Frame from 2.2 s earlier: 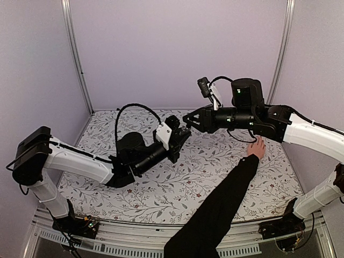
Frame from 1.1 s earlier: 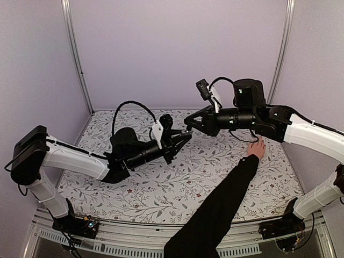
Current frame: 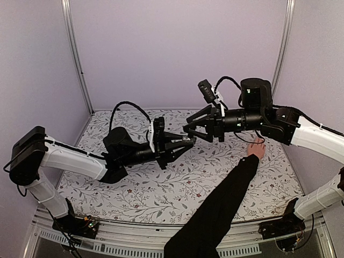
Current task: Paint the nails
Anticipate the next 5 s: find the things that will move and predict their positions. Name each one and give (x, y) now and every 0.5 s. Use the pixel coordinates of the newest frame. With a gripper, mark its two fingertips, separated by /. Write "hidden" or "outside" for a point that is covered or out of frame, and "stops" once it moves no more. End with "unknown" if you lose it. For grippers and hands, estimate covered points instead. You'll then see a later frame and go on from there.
black nail polish brush cap: (191, 134) (190, 137) (191, 137) (191, 136) (192, 135) (193, 134) (195, 134) (197, 134) (197, 133) stops
robot's right gripper: (184, 128)/(188, 121) (188, 134)/(191, 127) (190, 135)/(191, 131) (191, 134)/(191, 132) (192, 132)/(193, 130) (193, 132)/(194, 129) (195, 131)/(196, 128) (196, 131)/(197, 128) (197, 130)/(198, 127) (197, 131)/(198, 128) (200, 128)/(200, 125)

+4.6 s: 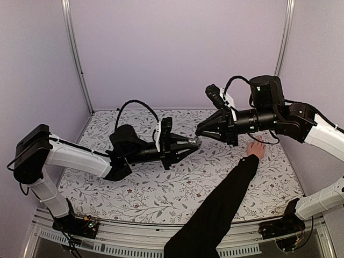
small glass nail polish bottle: (198, 142) (198, 143) (198, 143) (197, 141) (187, 128) (172, 98) (165, 79) (168, 76) (174, 91) (175, 90) (176, 89)
black nail polish brush cap: (198, 133) (200, 131) (203, 127) (217, 116) (244, 111) (257, 116) (253, 116) (254, 120) (256, 119) (261, 123) (267, 125)
robot's left gripper: (197, 143)/(198, 148) (197, 144)/(198, 149) (197, 144)/(198, 149) (196, 142)/(197, 146) (185, 130)/(187, 133) (170, 94)/(172, 96) (164, 82)/(166, 85) (167, 79)/(169, 82) (174, 93)/(175, 96) (174, 91)/(175, 95) (176, 91)/(177, 94)
robot's right gripper: (198, 130)/(199, 127) (200, 128)/(201, 125) (201, 126)/(202, 123) (219, 110)/(220, 108) (246, 110)/(248, 109) (256, 115)/(258, 115) (253, 115)/(255, 115) (253, 117)/(255, 117) (257, 117)/(259, 117) (262, 120)/(264, 120) (268, 123)/(270, 124)

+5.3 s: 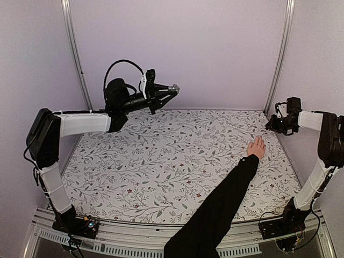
robot's right gripper: (268, 125)/(270, 126) (268, 118)/(270, 119) (268, 119)/(269, 120) (267, 124)/(268, 124) (266, 128)/(268, 129) (266, 127)/(267, 128) (264, 122)/(266, 123) (268, 124)/(270, 124) (268, 123)/(269, 123) (264, 127)/(265, 128) (265, 128)/(267, 129)

